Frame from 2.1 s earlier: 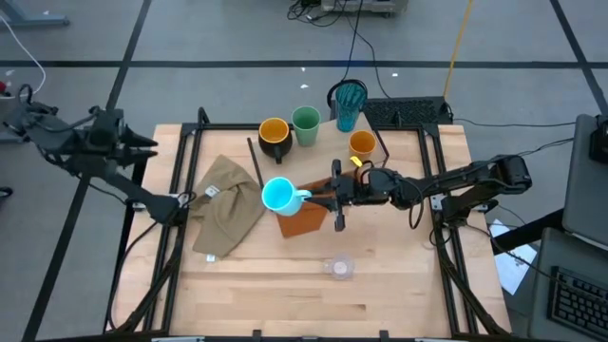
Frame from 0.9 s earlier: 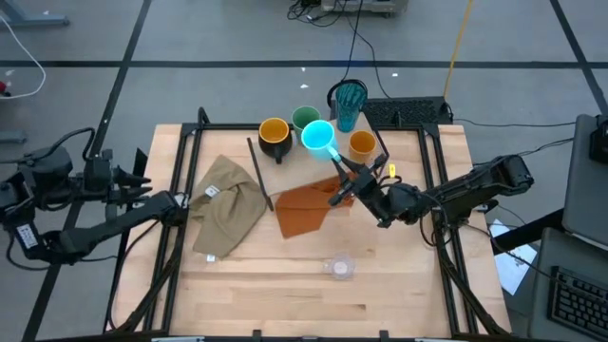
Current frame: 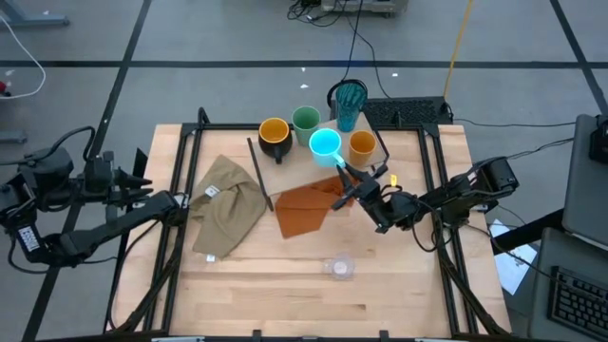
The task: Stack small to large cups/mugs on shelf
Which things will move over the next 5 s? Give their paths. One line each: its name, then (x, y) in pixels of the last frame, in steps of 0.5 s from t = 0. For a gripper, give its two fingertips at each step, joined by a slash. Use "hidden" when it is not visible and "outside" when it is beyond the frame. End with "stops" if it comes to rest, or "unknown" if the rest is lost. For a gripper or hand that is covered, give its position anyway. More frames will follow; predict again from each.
robot's right gripper: (338, 163)/(340, 162) (337, 169)/(339, 168) (335, 171)/(337, 170) (334, 171)/(336, 169) (333, 169)/(339, 165) (331, 169)/(337, 164) (329, 170)/(340, 161) (338, 164)/(351, 152) (363, 192)/(372, 174) (373, 225)/(375, 205) (373, 229)/(375, 209)

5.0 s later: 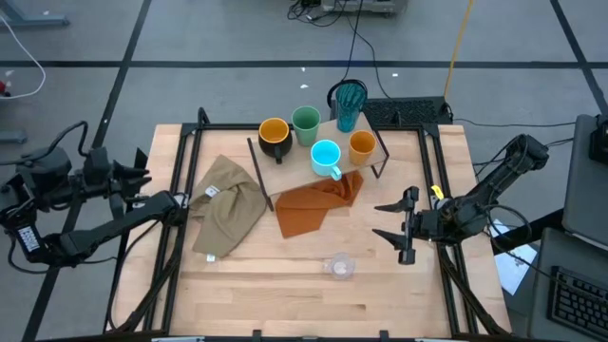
robot's left gripper: (151, 172)/(153, 178) (150, 166)/(150, 173) (100, 209)/(104, 216) (159, 207)/(161, 214) (162, 201)/(164, 208) stops
robot's right gripper: (373, 229)/(375, 209) (373, 229)/(375, 209) (373, 229)/(375, 209) (371, 226)/(374, 206) (356, 237)/(355, 219) (345, 253)/(343, 236) (343, 263)/(341, 247) (343, 266)/(341, 250) (344, 266)/(342, 251) (343, 263)/(342, 255) (344, 260)/(344, 259)

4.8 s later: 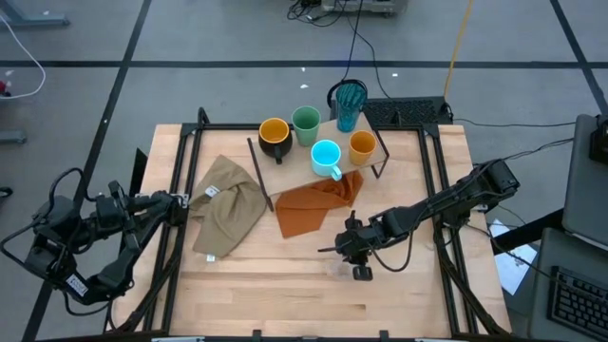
small clear cup: (339, 266) (333, 260) (327, 253) (316, 237) (323, 244) (323, 253) (318, 241) (313, 230) (313, 226) stops
robot's left gripper: (162, 201)/(164, 207) (162, 201)/(164, 207) (162, 200)/(164, 207) (162, 200)/(164, 207) (162, 200)/(164, 207) (162, 201)/(164, 207) (162, 201)/(164, 207) (162, 200)/(164, 207) (180, 187)/(180, 194) (186, 179)/(185, 186) (188, 162)/(189, 169)
robot's right gripper: (343, 261)/(343, 257) (341, 254)/(341, 254) (328, 241)/(328, 241) (318, 220)/(318, 220) (320, 227)/(320, 227) (318, 242)/(318, 242) (311, 220)/(311, 220) (314, 211)/(314, 211) (317, 211)/(317, 211) (317, 208)/(317, 208) (314, 205)/(314, 205)

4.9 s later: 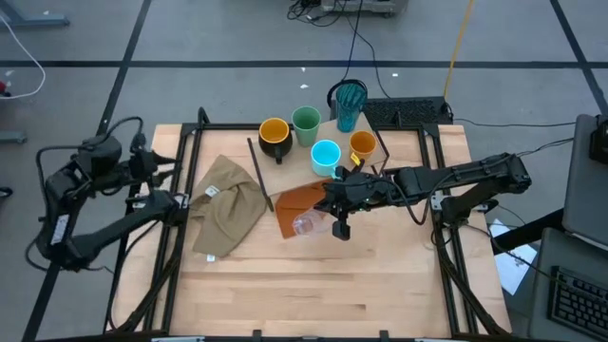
small clear cup: (310, 222) (310, 220) (311, 217) (312, 214) (312, 214) (310, 206) (308, 201) stops
robot's left gripper: (182, 162)/(184, 168) (224, 162)/(224, 169) (260, 195)/(258, 202) (282, 204)/(281, 211) (287, 208)/(285, 216) (290, 196)/(288, 213) (294, 195)/(293, 211) (297, 191)/(297, 207) stops
robot's right gripper: (315, 206)/(315, 206) (315, 205)/(315, 205) (316, 197)/(316, 197) (317, 197)/(317, 197) (317, 197)/(317, 197) (314, 192)/(314, 192) (312, 184)/(312, 184) stops

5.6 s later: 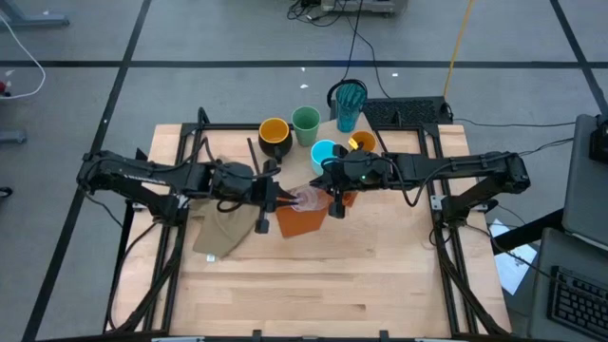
small clear cup: (307, 199) (307, 198) (308, 196) (310, 195) (310, 191) (305, 179) (301, 175) (298, 173) (295, 171) stops
robot's left gripper: (299, 199)/(299, 200) (300, 198)/(299, 199) (300, 196)/(300, 198) (300, 195)/(300, 197) (300, 192)/(300, 193) (296, 183)/(296, 184) (290, 170)/(290, 171) (289, 171)/(289, 172) (289, 175)/(290, 176) (290, 178)/(291, 178) (285, 177)/(286, 177)
robot's right gripper: (311, 184)/(311, 184) (311, 184)/(311, 184) (310, 191)/(311, 183) (309, 196)/(310, 179) (312, 192)/(313, 174) (344, 164)/(348, 142) (347, 176)/(350, 153) stops

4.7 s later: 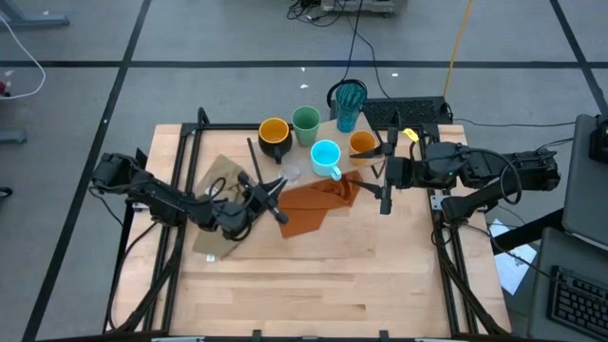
robot's left gripper: (287, 178)/(288, 179) (285, 178)/(286, 178) (287, 181)/(287, 182) (287, 183)/(288, 184) (289, 180)/(291, 182) (289, 178)/(293, 182) (291, 177)/(297, 184) (288, 174)/(293, 181) (257, 171)/(260, 181) (232, 187)/(231, 199) (206, 166)/(207, 175)

